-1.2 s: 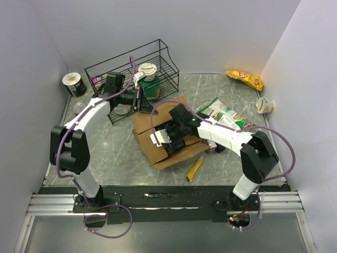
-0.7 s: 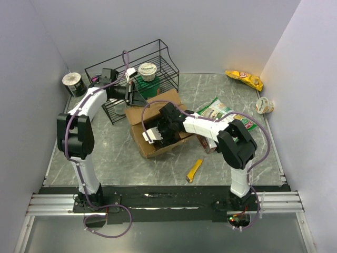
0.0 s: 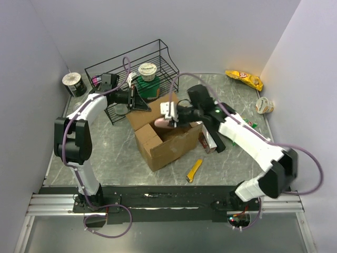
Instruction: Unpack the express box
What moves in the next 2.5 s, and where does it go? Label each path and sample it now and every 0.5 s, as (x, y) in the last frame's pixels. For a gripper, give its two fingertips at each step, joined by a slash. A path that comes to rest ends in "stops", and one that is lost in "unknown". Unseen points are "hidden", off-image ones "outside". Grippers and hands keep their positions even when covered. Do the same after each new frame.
brown cardboard box: (164, 134) (161, 130) (154, 129) (150, 131) (154, 135) (158, 139)
pink oblong case: (165, 124) (196, 103) (195, 119) (194, 132) (194, 133) (194, 134)
robot's left gripper: (151, 109)/(151, 109) (146, 107)/(146, 107) (132, 109)/(132, 109) (128, 112)/(130, 111) (129, 106)/(135, 106) (126, 88)/(137, 92)
robot's right gripper: (168, 124)/(167, 118) (192, 98)/(196, 94) (196, 103)/(200, 102) (188, 121)/(200, 120) (199, 91)/(216, 88) (212, 93)/(231, 92)

